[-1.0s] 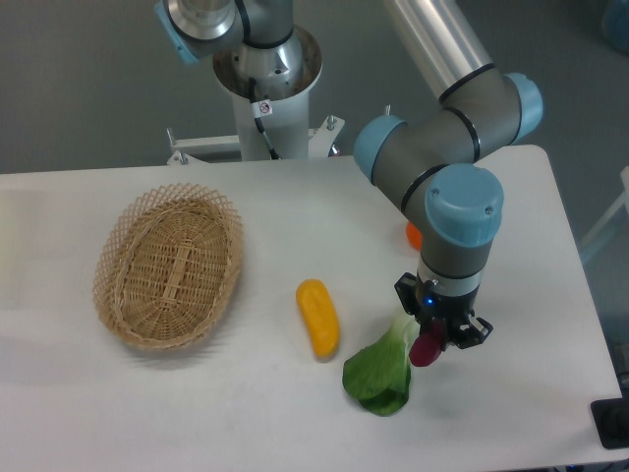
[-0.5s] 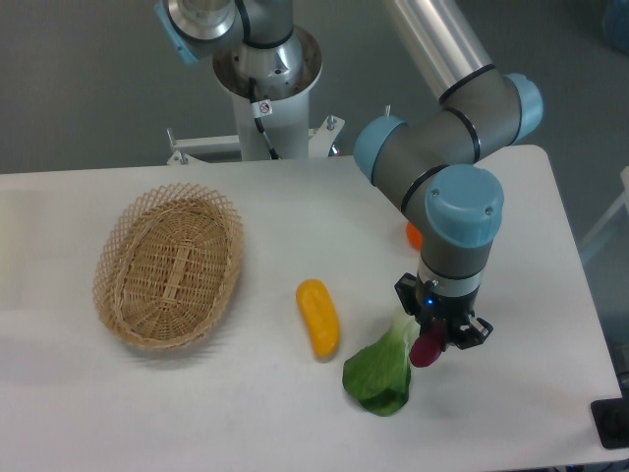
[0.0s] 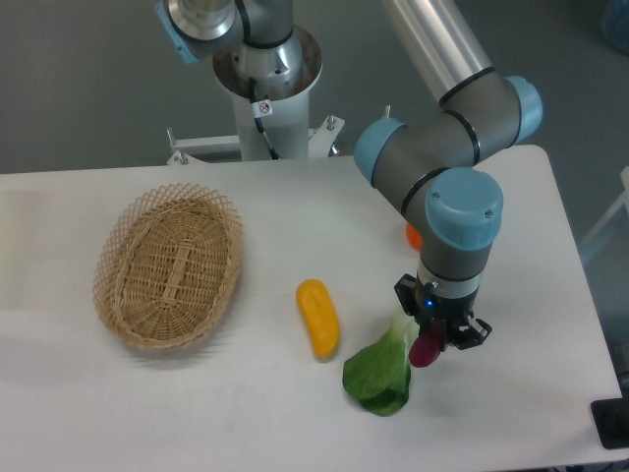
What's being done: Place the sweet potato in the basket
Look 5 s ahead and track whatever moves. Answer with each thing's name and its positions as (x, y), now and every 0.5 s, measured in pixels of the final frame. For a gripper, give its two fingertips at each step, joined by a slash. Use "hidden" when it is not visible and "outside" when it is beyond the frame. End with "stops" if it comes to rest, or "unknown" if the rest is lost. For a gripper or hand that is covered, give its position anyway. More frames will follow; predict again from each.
purple sweet potato: (432, 339) (412, 332) (342, 307) (269, 274) (222, 259) (201, 257) (191, 249) stops
gripper: (442, 344)/(426, 333) (427, 334)/(413, 324) (345, 307)/(333, 296) (270, 279)/(261, 267) (215, 261)/(207, 248) (200, 255)/(189, 234) (199, 266)/(179, 223) (292, 319)/(257, 279) (370, 346)/(328, 307) (433, 345)/(387, 308) (448, 343)/(402, 305)

